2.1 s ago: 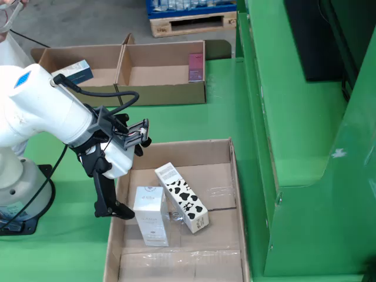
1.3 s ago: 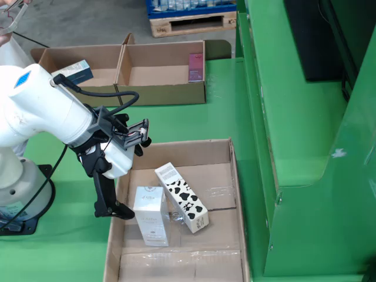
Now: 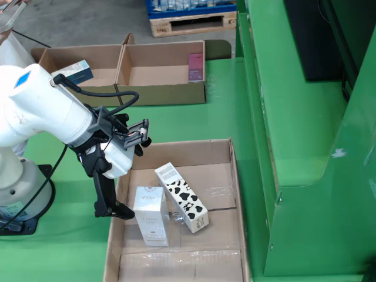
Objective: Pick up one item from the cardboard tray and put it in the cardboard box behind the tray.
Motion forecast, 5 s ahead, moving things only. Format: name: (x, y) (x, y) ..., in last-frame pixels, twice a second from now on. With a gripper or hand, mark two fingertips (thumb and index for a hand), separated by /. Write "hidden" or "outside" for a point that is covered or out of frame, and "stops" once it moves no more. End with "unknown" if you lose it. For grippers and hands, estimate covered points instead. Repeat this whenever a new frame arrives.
black smartphone: (10, 16) (9, 16) (8, 14) (11, 16) (21, 24) (30, 32) (102, 43) (215, 57) (242, 64) stops
human hand on the right: (11, 31)/(6, 8) (10, 30)/(5, 7) (9, 27)/(4, 6) (12, 29)/(10, 9) (18, 38)/(23, 17) (25, 47)/(37, 25) (100, 57)/(102, 34) (220, 67)/(202, 44) (204, 57)/(202, 44) outside outside
human hand on the left: (12, 2)/(28, 2) (11, 2)/(27, 2) (11, 2)/(26, 3) (10, 4)/(26, 4) (10, 8)/(27, 4) (10, 12)/(27, 3) (16, 12)/(32, 4) (27, 9)/(40, 7) (30, 5)/(42, 3) outside outside

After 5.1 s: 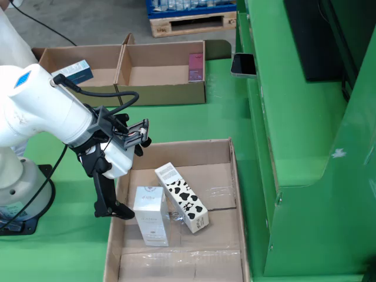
robot's right gripper: (140, 153)/(135, 208) (140, 153)/(135, 208) (140, 153)/(135, 208) (140, 153)/(135, 208) (142, 153)/(138, 208) (152, 155)/(151, 207) (159, 157)/(158, 209) (159, 162)/(157, 215) (154, 164)/(152, 217) (150, 171)/(146, 223) (150, 171)/(145, 224)

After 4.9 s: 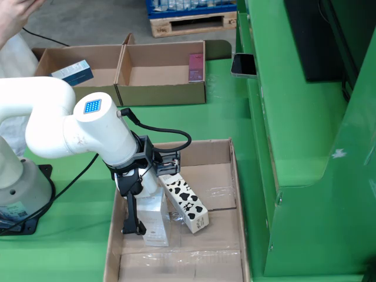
white d'Alba carton: (152, 216) (152, 216) (152, 216) (153, 215) (153, 214) (153, 209) (154, 203) (154, 197) (154, 182) (155, 164) (152, 150)
robot's right gripper: (150, 171)/(145, 224) (150, 173)/(146, 223) (152, 184)/(150, 218) (154, 192)/(152, 212) (154, 192)/(152, 213) (154, 192)/(152, 213) (154, 192)/(152, 213) (151, 176)/(149, 197) (151, 162)/(150, 183) (150, 144)/(149, 166) (145, 127)/(144, 148)

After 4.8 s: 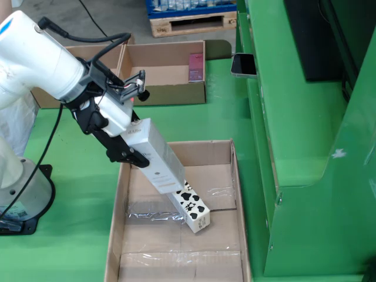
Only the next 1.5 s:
white d'Alba carton: (153, 156) (151, 141) (153, 124) (147, 115)
robot's right gripper: (148, 134)/(147, 155) (142, 117)/(142, 139) (144, 104)/(148, 123) (134, 97)/(142, 112)

